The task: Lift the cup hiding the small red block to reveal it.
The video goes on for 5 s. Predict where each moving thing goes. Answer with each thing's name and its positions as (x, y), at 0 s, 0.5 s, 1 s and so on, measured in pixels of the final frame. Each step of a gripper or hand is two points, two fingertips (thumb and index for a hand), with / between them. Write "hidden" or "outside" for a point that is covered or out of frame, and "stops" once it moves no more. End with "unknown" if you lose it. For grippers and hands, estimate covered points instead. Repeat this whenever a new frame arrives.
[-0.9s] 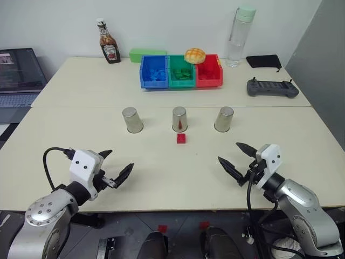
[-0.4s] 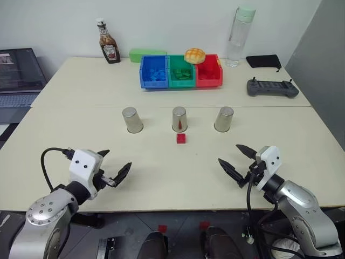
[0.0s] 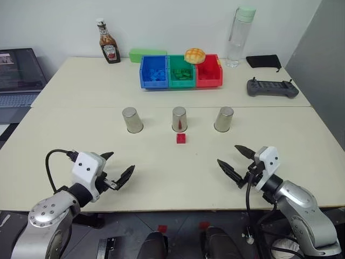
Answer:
steel cup: (180, 119) (180, 119) (180, 119) (180, 119) (178, 120) (181, 131) hidden hidden hidden (218, 125) (218, 125)
steel cup: (224, 119) (224, 119) (224, 119) (224, 119) (224, 119) (223, 119) (184, 119) (174, 119) stops
left gripper: (114, 152)/(135, 165) (115, 151)/(136, 165) (116, 154)/(136, 168) (118, 155)/(137, 169) (118, 154)/(137, 169) (118, 153)/(137, 168) (119, 152)/(138, 167) (119, 151)/(138, 166) (117, 151)/(137, 165) (118, 149)/(137, 164) (144, 145)/(159, 164)
right gripper: (234, 145)/(217, 159) (234, 145)/(217, 159) (235, 146)/(218, 161) (235, 148)/(218, 162) (236, 149)/(218, 163) (236, 149)/(218, 163) (236, 149)/(218, 163) (237, 148)/(219, 162) (238, 147)/(221, 161) (240, 145)/(223, 157) (238, 127)/(220, 138)
hand on the left: outside outside outside outside (182, 126)/(167, 119) (188, 136)/(172, 134) (219, 127)/(203, 125) outside outside outside outside
hand on the right: outside outside outside outside outside (225, 111)/(211, 113) (187, 110)/(172, 109) outside outside outside outside

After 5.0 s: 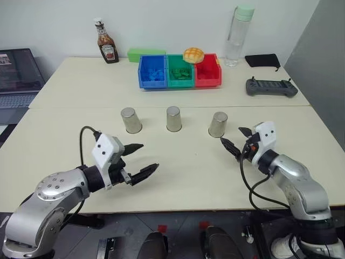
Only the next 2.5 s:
steel cup: (218, 125) (218, 125) (218, 125) (220, 118) (229, 122) (239, 128)
left gripper: (144, 145)/(159, 164) (149, 142)/(164, 162) (150, 142)/(164, 162) (148, 142)/(163, 162) (150, 140)/(164, 159) (150, 137)/(165, 157)
right gripper: (238, 127)/(220, 138) (230, 120)/(212, 127) (225, 117)/(209, 121) (227, 109)/(211, 112) (237, 114)/(221, 117) (247, 122)/(231, 124)

